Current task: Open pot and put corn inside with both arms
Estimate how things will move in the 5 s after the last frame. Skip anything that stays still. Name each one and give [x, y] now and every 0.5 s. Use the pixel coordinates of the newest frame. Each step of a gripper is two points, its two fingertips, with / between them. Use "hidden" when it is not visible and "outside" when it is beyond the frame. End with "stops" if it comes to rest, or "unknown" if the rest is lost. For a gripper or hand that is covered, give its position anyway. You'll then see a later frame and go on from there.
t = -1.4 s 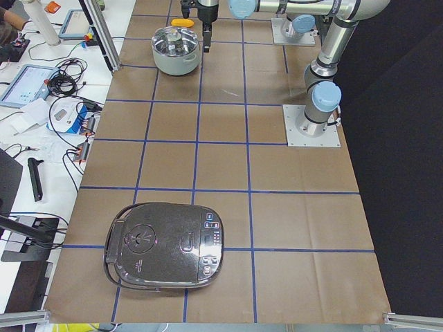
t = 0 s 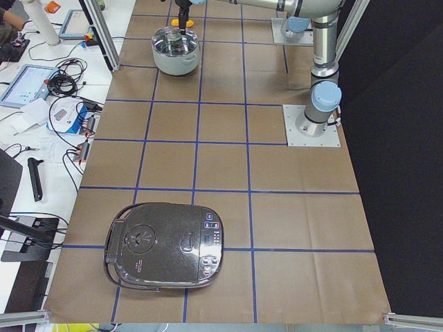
glass pot lid: [175, 41] [175, 41] [175, 41] [175, 41] [175, 40] [172, 36] [167, 38] [168, 68] [168, 97] [169, 115] [170, 117]
yellow corn cob: [182, 23] [182, 23] [182, 21] [181, 15] hidden hidden [192, 3] hidden hidden hidden hidden
left gripper: [183, 35]/[183, 28] [176, 37]/[177, 30] [172, 39]/[173, 32] [174, 39]/[175, 35] [174, 37]/[175, 34] [172, 33]/[172, 29] [168, 35]/[168, 31] [168, 65]/[169, 61] [168, 94]/[169, 90] [172, 104]/[173, 99] [181, 87]/[182, 81]
right gripper: outside outside [181, 23]/[181, 19] [180, 17]/[181, 13] outside outside [190, 9]/[190, 5] [185, 25]/[186, 21] [180, 41]/[181, 37] [177, 50]/[178, 46] outside

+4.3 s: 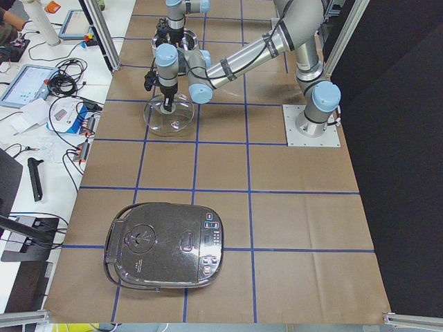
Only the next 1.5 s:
left gripper: [168, 111]/[169, 107] [177, 94]/[178, 89] [187, 77]/[187, 70] [195, 62]/[195, 55]

